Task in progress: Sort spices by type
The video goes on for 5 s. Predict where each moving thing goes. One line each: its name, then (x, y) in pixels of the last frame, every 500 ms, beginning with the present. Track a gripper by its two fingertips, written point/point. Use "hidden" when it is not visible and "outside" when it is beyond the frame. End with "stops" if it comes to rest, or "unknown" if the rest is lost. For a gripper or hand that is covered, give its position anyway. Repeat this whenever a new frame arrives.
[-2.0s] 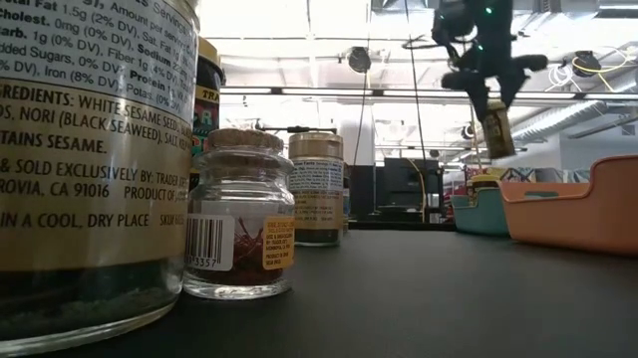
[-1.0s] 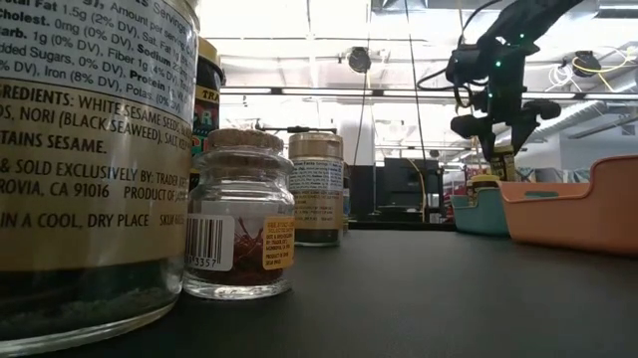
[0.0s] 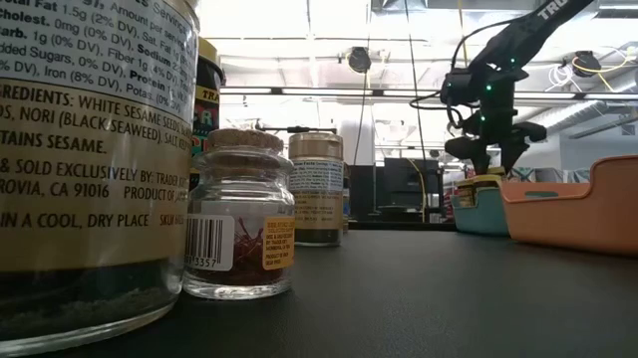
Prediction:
right gripper: (481, 179)/(505, 175) (481, 179)/(506, 175) (476, 174)/(502, 171) (460, 157)/(486, 157) (417, 110)/(437, 120) (352, 49)/(361, 72) (313, 22)/(317, 47) (308, 21)/(310, 44) stops

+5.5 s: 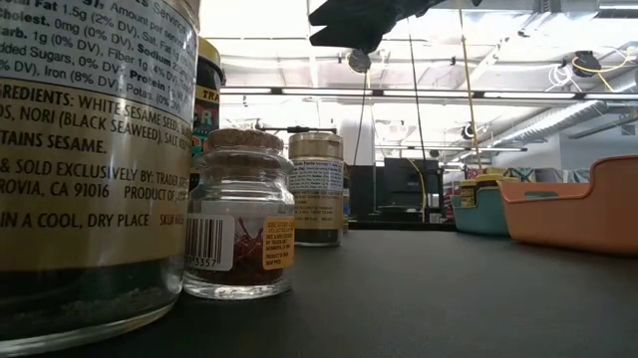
left gripper: outside outside outside (247, 145)/(267, 142) (250, 161)/(271, 158) (251, 165)/(273, 163) (243, 142)/(259, 140) (233, 111)/(237, 107) outside (176, 124)/(197, 123) (183, 174)/(206, 172)
right gripper: (308, 19)/(310, 41) (327, 37)/(329, 56) (346, 55)/(348, 71) (362, 72)/(364, 85) (365, 83)/(368, 94) (366, 87)/(369, 99) (366, 87)/(369, 99) (363, 83)/(366, 96) (358, 76)/(361, 91) stops

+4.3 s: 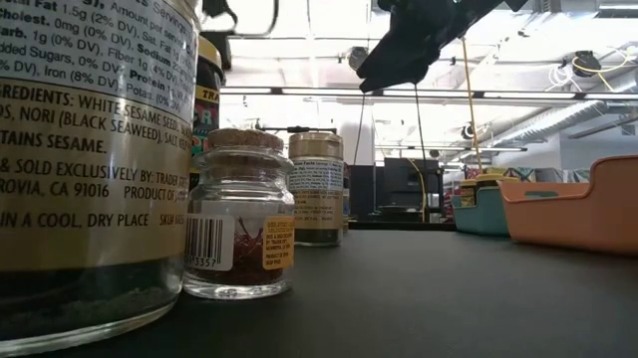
left gripper: (174, 99)/(193, 99) (179, 161)/(203, 159) (186, 183)/(208, 181) (188, 175)/(209, 173) (189, 159)/(207, 157) outside outside outside outside outside outside
right gripper: (357, 75)/(360, 89) (357, 75)/(360, 89) (357, 75)/(360, 89) (357, 75)/(360, 89) (353, 70)/(357, 86) (347, 60)/(351, 77) (345, 57)/(350, 75) (345, 57)/(350, 75) (345, 57)/(350, 75) (345, 57)/(350, 75) (339, 53)/(345, 72)

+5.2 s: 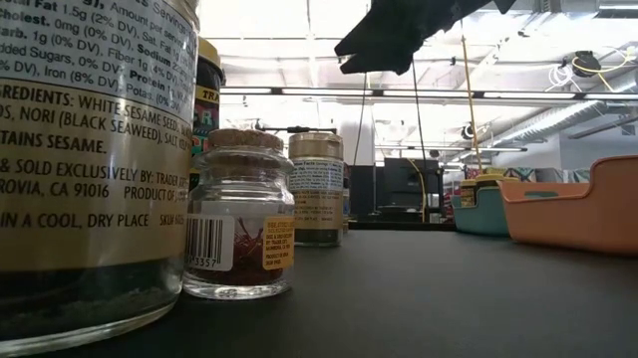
left gripper: outside outside (177, 142)/(209, 142) (186, 173)/(215, 173) (192, 188)/(214, 188) (194, 169)/(212, 169) (194, 104)/(211, 103) (169, 112)/(189, 110) (124, 127)/(151, 125) (99, 137)/(128, 135) (83, 143)/(113, 141)
right gripper: (335, 51)/(341, 71) (332, 46)/(339, 66) (344, 67)/(349, 83) (346, 69)/(350, 85) (346, 69)/(349, 85) (346, 69)/(349, 85) stops

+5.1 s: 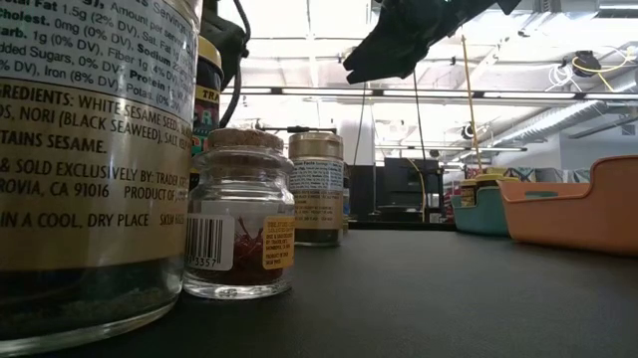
glass spice jar with tan label: hidden hidden hidden hidden (216, 47) (221, 43) (219, 56) (214, 61) (208, 54) hidden hidden
left gripper: (80, 144)/(110, 142) (75, 129)/(105, 127) (87, 105)/(116, 102) (118, 94)/(144, 90) (172, 52)/(188, 45) (188, 42)/(200, 31) (189, 49)/(202, 38) (187, 49)/(202, 38) (181, 40)/(196, 29) outside outside
right gripper: (343, 65)/(347, 81) (342, 63)/(346, 79) (338, 60)/(342, 75) (335, 57)/(338, 75) (301, 21)/(304, 28) (259, 14)/(263, 19) (234, 32)/(238, 37) (233, 46)/(235, 51) (238, 40)/(241, 45) (259, 28)/(261, 34) (277, 30)/(279, 36)

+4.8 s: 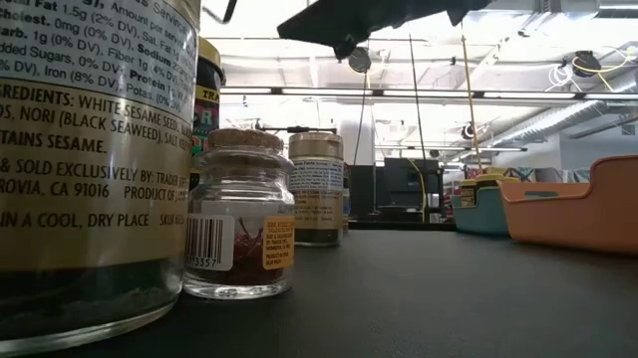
right gripper: (277, 29)/(279, 36) (277, 31)/(280, 37) (278, 33)/(280, 39) (278, 35)/(281, 41) (278, 31)/(280, 38) (290, 43)/(292, 50) (287, 71)/(290, 78) (266, 117)/(275, 126) (256, 145)/(273, 153) (254, 154)/(273, 162) (256, 156)/(271, 162)

